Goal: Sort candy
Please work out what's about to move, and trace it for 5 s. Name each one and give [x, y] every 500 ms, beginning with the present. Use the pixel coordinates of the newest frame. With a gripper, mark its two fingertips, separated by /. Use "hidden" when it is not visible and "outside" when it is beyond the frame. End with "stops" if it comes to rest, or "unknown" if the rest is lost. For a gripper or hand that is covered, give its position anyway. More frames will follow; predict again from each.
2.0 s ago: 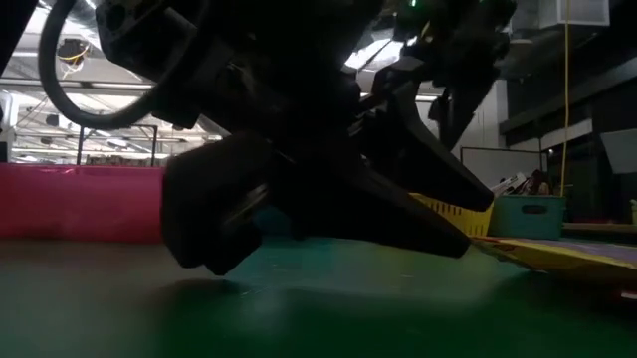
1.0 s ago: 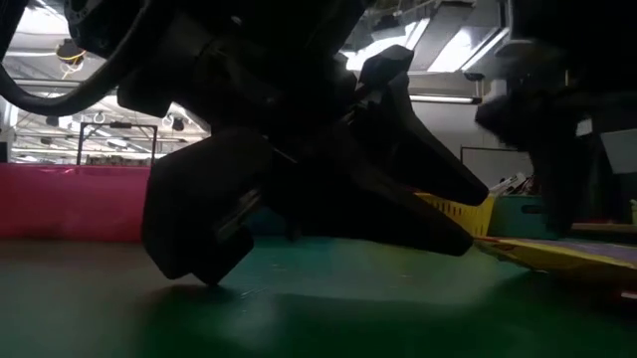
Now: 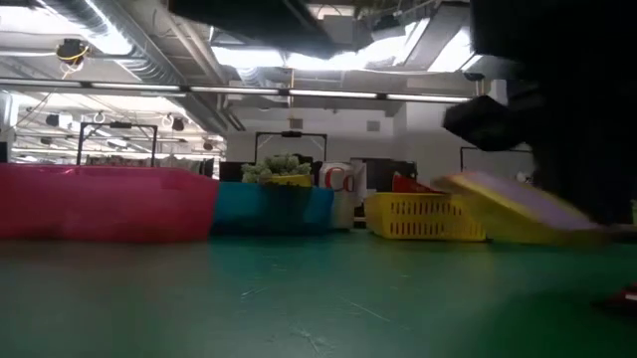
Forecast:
yellow and purple candy bag: [520, 209] [355, 132] [283, 101] hidden hidden hidden hidden hidden hidden hidden hidden
robot's left gripper: [344, 57]/[323, 52] [218, 23]/[192, 4] [197, 38]/[176, 17] [196, 50]/[174, 30] stops
robot's right gripper: [572, 239]/[562, 238] [353, 126]/[351, 126] [295, 120]/[295, 120] [299, 126]/[301, 125] [333, 94]/[333, 105] [550, 25]/[491, 66] outside outside outside outside outside

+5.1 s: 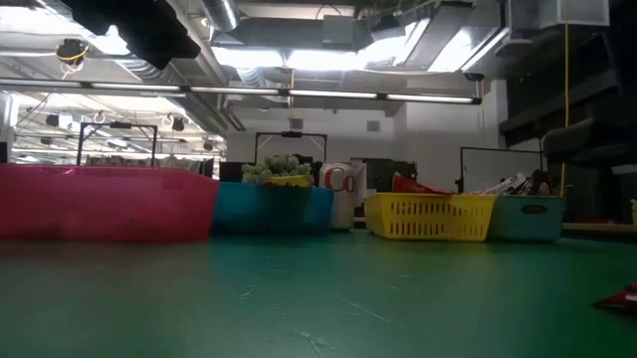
small teal candy packet: hidden hidden hidden hidden [466, 105] [440, 126] [408, 153] hidden hidden hidden hidden
robot's right gripper: outside outside outside outside [512, 102]/[485, 104] [416, 138]/[407, 136] [400, 154]/[397, 152] [404, 157]/[400, 154] [420, 154]/[416, 157] [504, 94]/[472, 122] outside

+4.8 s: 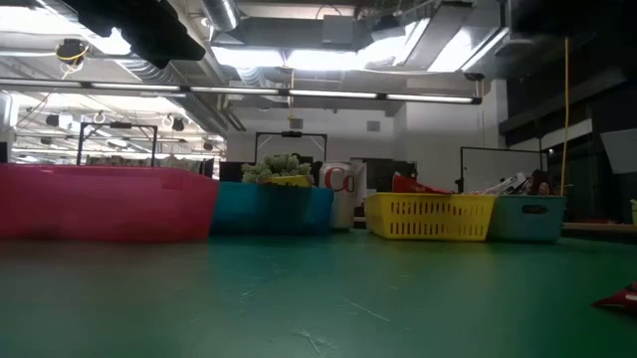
red candy bag: [625, 298] [625, 298] [625, 298] [626, 284] [626, 261] [605, 208] [485, 77] [335, 77] [273, 48] [265, 36] [257, 25]
robot's left gripper: [203, 53]/[185, 35] [203, 53]/[186, 35] [204, 51]/[186, 33] [204, 51]/[186, 33] [207, 46]/[189, 27] [211, 36]/[194, 15] outside outside outside outside outside
robot's right gripper: outside/[621, 82] outside outside outside outside outside [524, 77]/[520, 77] [368, 87]/[366, 88] [300, 54]/[300, 56] [279, 27]/[279, 30] [279, 27]/[279, 31]

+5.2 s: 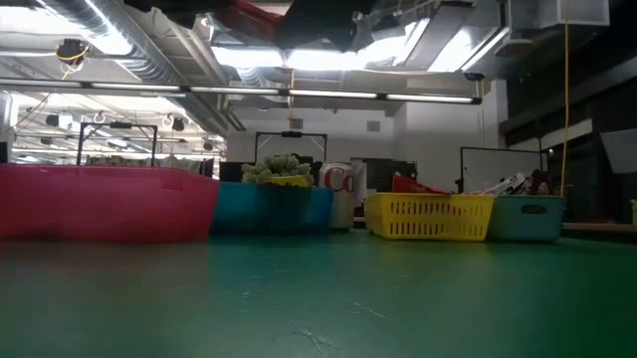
red candy bag: [254, 21] [254, 21] [245, 29] [204, 56] hidden hidden hidden hidden hidden hidden hidden
robot's left gripper: outside outside outside [176, 50]/[176, 50] [141, 107]/[141, 107] [133, 129]/[138, 128] [173, 98]/[178, 92] [216, 56]/[215, 56] [194, 18]/[194, 18] [191, 55]/[191, 55] [191, 94]/[191, 94]
robot's right gripper: [279, 27]/[279, 31] [279, 24]/[279, 33] outside outside [451, 3]/[438, 13] [486, 28]/[473, 37] [521, 50]/[509, 59] [520, 81]/[519, 82] [541, 2]/[540, 2] [530, 24]/[530, 24] [520, 73]/[520, 73]

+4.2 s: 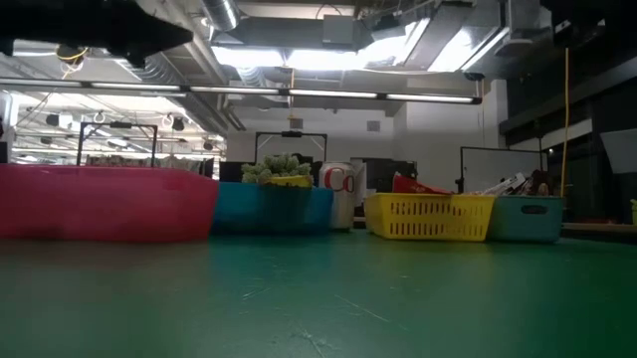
robot's left gripper: [193, 31]/[193, 31] [192, 74]/[192, 74] [190, 105]/[190, 105] [184, 125]/[184, 125] [175, 154]/[175, 154] [176, 153]/[176, 153] [170, 132]/[170, 132] [164, 109]/[164, 109] [157, 83]/[157, 83] [153, 74]/[153, 74] [153, 74]/[153, 74]
robot's right gripper: outside [523, 50]/[522, 50] [520, 90]/[519, 90] [513, 120]/[513, 120] [515, 125]/[514, 125] [515, 125]/[514, 125] [515, 115]/[515, 115] [519, 88]/[519, 88] stops

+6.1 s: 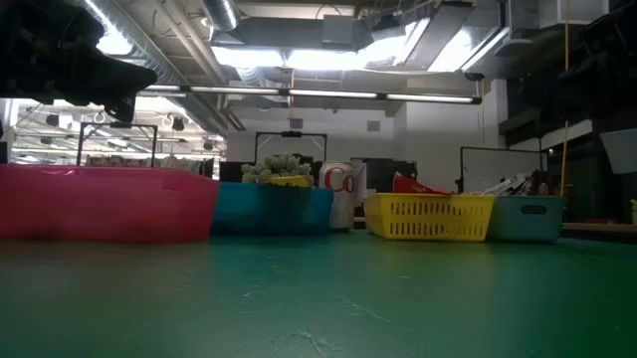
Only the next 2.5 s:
robot's right gripper: [519, 90]/[519, 91] [519, 94]/[518, 94] [531, 79]/[531, 79] [509, 93]/[508, 93] stops

